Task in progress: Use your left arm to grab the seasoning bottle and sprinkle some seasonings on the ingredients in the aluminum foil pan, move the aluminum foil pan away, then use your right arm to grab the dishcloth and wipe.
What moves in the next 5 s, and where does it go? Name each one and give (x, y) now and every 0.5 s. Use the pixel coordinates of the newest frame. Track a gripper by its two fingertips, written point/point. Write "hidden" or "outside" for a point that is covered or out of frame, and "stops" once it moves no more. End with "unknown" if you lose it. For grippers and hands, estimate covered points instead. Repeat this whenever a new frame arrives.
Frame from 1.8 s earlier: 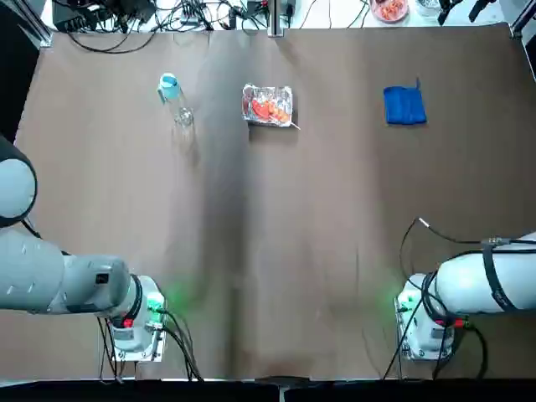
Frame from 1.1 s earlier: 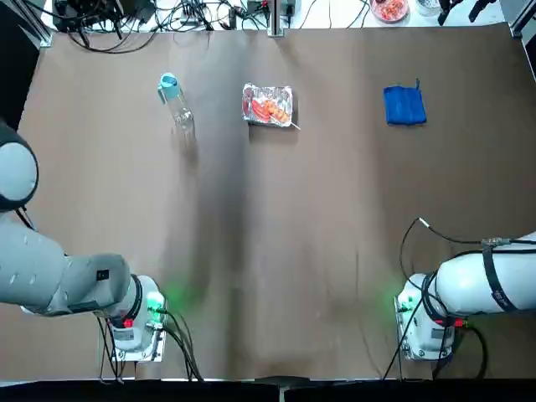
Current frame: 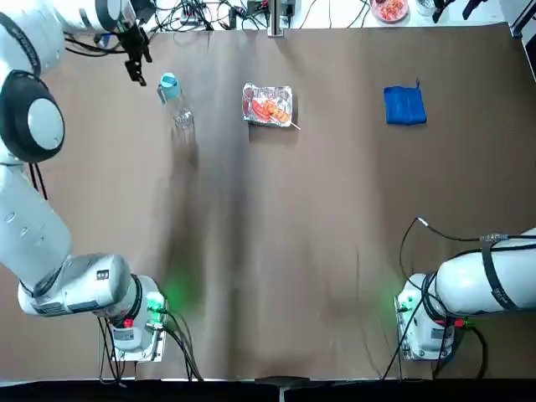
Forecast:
clear seasoning bottle with blue cap: (177, 101) (177, 101) (177, 101) (177, 101) (177, 101) (177, 101) (177, 101) (178, 98) (179, 94) (180, 90) (186, 83)
left gripper: (144, 85)/(152, 62) (157, 100)/(164, 76) (158, 102)/(165, 79) (159, 103)/(166, 81) (160, 103)/(167, 82) (161, 102)/(167, 84) (162, 102)/(167, 85) (163, 99)/(168, 83) (164, 94)/(169, 78) (165, 89)/(170, 73) (170, 82)/(176, 65)

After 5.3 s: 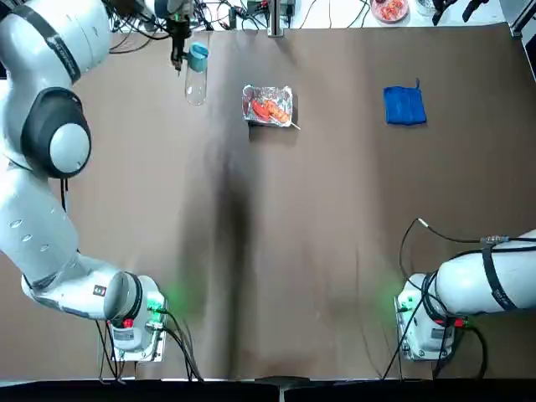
clear seasoning bottle with blue cap: (196, 74) (205, 72) (210, 73) (212, 74) (214, 74) (215, 74) (217, 74) (220, 76) (223, 78) (226, 79) (228, 78)
left gripper: (178, 72)/(186, 55) (187, 68)/(201, 55) (193, 69)/(210, 58) (202, 72)/(217, 59) (212, 76)/(222, 61) (216, 78)/(225, 62) (220, 79)/(228, 64) (225, 81)/(233, 66) (229, 84)/(237, 69) (232, 86)/(240, 71) (228, 83)/(239, 69)
right gripper: (435, 25)/(465, 22) (435, 25)/(465, 22) (435, 25)/(465, 22) (435, 25)/(465, 22) (435, 25)/(465, 22) (435, 25)/(465, 22) (435, 25)/(465, 22) (434, 24)/(464, 21) (434, 24)/(463, 20) (430, 25)/(460, 21) (422, 34)/(451, 29)

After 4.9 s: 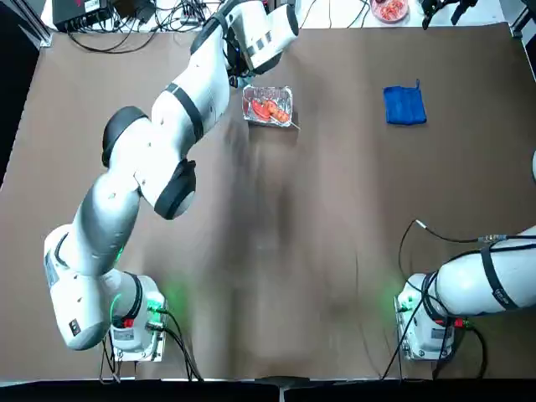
clear seasoning bottle with blue cap: (226, 79) (232, 76) (212, 58) (194, 50) (183, 68) (174, 84) (176, 88) (177, 93) stops
blue dishcloth: (405, 106) (405, 106) (405, 106) (405, 106) (405, 106) (405, 106) (405, 106) (405, 106) (405, 106) (404, 106) (404, 86)
left gripper: (232, 86)/(240, 71) (217, 75)/(235, 63) (195, 57)/(206, 42) (176, 51)/(183, 33) (167, 70)/(173, 52) (159, 85)/(165, 69) (161, 89)/(166, 73) (162, 93)/(168, 77) (162, 96)/(168, 78) (159, 97)/(167, 73) (158, 96)/(166, 72)
right gripper: (425, 29)/(454, 24) (416, 47)/(444, 43) (408, 64)/(432, 61) (401, 80)/(423, 77) (398, 91)/(416, 89) (396, 101)/(411, 98) (397, 103)/(408, 101) (398, 104)/(406, 103) (399, 106)/(403, 105) (402, 102)/(405, 101) (406, 79)/(409, 79)

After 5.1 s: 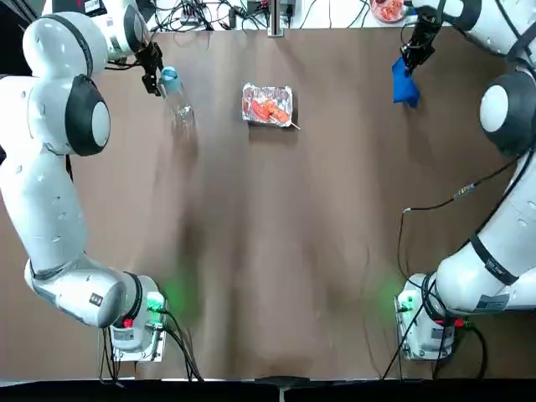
blue dishcloth: (405, 83) (405, 67) (406, 52) (407, 52) (408, 53) (408, 54) (409, 55) (409, 56) (408, 57) (400, 59) (391, 64)
left gripper: (158, 96)/(166, 72) (160, 82)/(172, 59) (162, 67)/(178, 45) (180, 83)/(201, 72) (198, 100)/(223, 98) (217, 101)/(241, 98) (231, 106)/(253, 102) (238, 111)/(253, 106) (243, 111)/(250, 108) (245, 111)/(248, 108) (243, 107)/(246, 104)
right gripper: (406, 76)/(410, 75) (407, 60)/(410, 59) (408, 44)/(411, 44) (409, 45)/(412, 44) (410, 46)/(413, 45) (410, 47)/(413, 46) (410, 49)/(413, 48) (410, 49)/(413, 49) (408, 50)/(412, 49) (401, 52)/(405, 51) (392, 57)/(395, 56)

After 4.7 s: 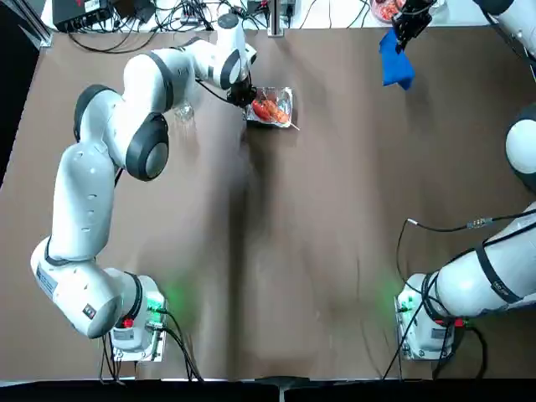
aluminum foil pan with food: (268, 106) (266, 104) (265, 117) (264, 137) (265, 171) (266, 192) (266, 195) stops
blue dishcloth: (395, 60) (387, 67) (370, 77) (351, 87) (338, 92) (309, 104) (299, 112) (290, 120) (279, 124) (273, 124) (281, 121)
left gripper: (245, 111)/(248, 108) (241, 104)/(244, 101) (239, 115)/(242, 113) (237, 135)/(241, 133) (239, 170)/(242, 167) (239, 190)/(243, 187) (234, 184)/(250, 181) (224, 162)/(249, 158) (204, 113)/(229, 114) (181, 83)/(206, 86) (155, 60)/(181, 59)
right gripper: (396, 54)/(399, 53) (388, 60)/(391, 59) (370, 68)/(374, 67) (352, 76)/(355, 75) (339, 81)/(343, 80) (312, 93)/(316, 92) (300, 102)/(303, 101) (288, 110)/(291, 109) (277, 116)/(280, 114) (271, 118)/(275, 117) (279, 115)/(282, 113)

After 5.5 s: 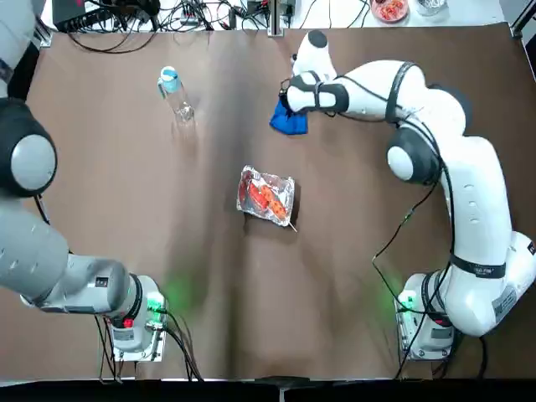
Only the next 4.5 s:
blue dishcloth: (290, 117) (274, 121) (262, 126) (274, 125) (289, 121) (305, 108) (334, 91) (384, 80) (406, 81) (412, 93)
left gripper: (127, 35)/(156, 30) (120, 33)/(149, 31) (116, 31)/(146, 32) stops
right gripper: (286, 111)/(290, 109) (272, 116)/(275, 114) (262, 120)/(265, 118) (273, 120)/(276, 118) (287, 118)/(290, 117) (305, 101)/(308, 100) (337, 78)/(340, 77) (385, 68)/(388, 67) (408, 73)/(411, 72) (413, 87)/(416, 86)

